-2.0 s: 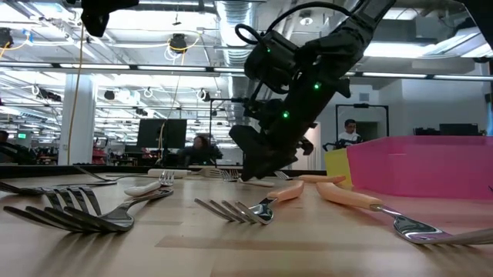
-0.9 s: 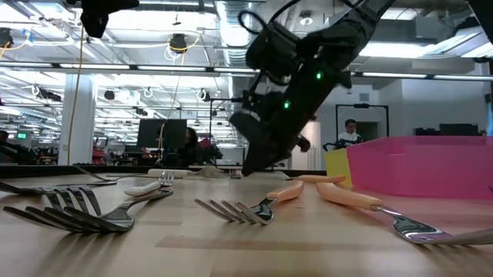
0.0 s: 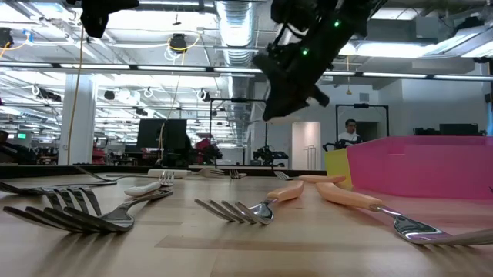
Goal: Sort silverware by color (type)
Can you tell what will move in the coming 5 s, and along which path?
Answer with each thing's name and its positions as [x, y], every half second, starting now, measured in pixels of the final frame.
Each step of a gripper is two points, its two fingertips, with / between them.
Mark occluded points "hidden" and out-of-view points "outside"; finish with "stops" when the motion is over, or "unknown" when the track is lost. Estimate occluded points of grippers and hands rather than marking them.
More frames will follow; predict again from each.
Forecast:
white-handled fork: [275, 120] [309, 95] [349, 92] [370, 91] [374, 122] hidden hidden hidden hidden hidden hidden
robot's right gripper: [265, 121]/[269, 122] [302, 95]/[306, 96] [348, 93]/[351, 92] [373, 92]/[375, 92] [371, 125]/[373, 125] [384, 155]/[386, 154] [392, 167]/[394, 166] [401, 170]/[404, 169] [401, 171]/[405, 169] [400, 172]/[406, 168] [380, 145]/[386, 143]

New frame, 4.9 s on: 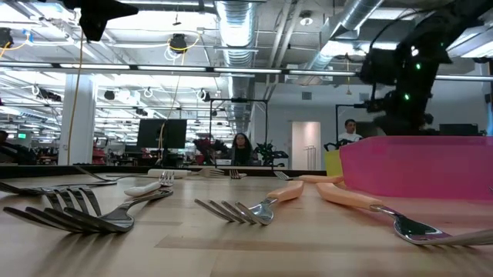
orange-handled fork: [310, 178] [310, 178] [310, 178] [310, 178] [310, 178] [310, 178] [310, 178] [310, 178] [310, 178] [308, 178] [299, 174]
robot's left gripper: [138, 11]/outside [138, 11]/outside [138, 12]/outside [137, 16]/[135, 3] [137, 20]/[135, 8] [137, 20]/[135, 8] [137, 20]/[135, 8] [137, 23]/[136, 11] [136, 26]/[135, 15] stops
robot's right gripper: [389, 158]/[395, 155] [333, 95]/[337, 100] [314, 108]/[317, 109] [297, 139]/[304, 138] [301, 166]/[307, 164] [298, 167]/[305, 165] [300, 162]/[304, 160] [301, 175]/[305, 172] [308, 185]/[311, 182] [310, 184]/[312, 183] [303, 176]/[305, 175]

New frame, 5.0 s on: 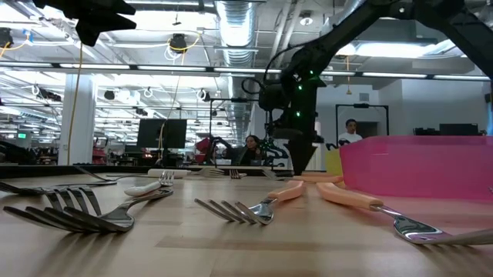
orange-handled fork: [299, 174] [285, 145] [264, 112] [211, 64] hidden hidden hidden hidden hidden hidden hidden
robot's right gripper: [303, 176]/[305, 175] [288, 146]/[290, 146] [257, 113]/[258, 114] [201, 65]/[202, 67] outside outside outside outside outside outside outside

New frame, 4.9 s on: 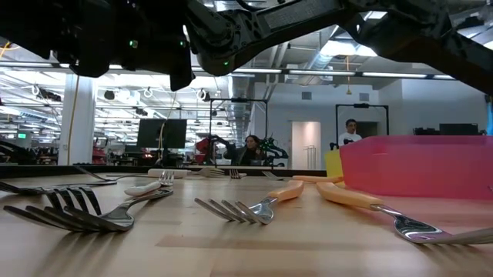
robot's left gripper: [136, 27]/[135, 15] [136, 28]/[136, 16] [136, 28]/[136, 16] [136, 28]/[136, 16] [136, 28]/[136, 16] [134, 33]/[134, 21] [134, 32]/[133, 21] [133, 34]/[132, 23] [132, 36]/[132, 25] stops

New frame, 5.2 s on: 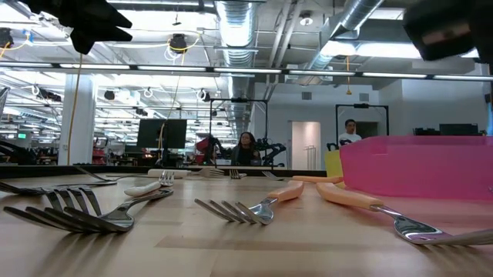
orange-handled fork: hidden hidden hidden hidden hidden [468, 123] [378, 113] [247, 80] [190, 58] hidden hidden
robot's right gripper: outside outside outside outside outside outside [376, 118]/[356, 119] [212, 71]/[208, 71] [152, 8]/[154, 9] outside outside

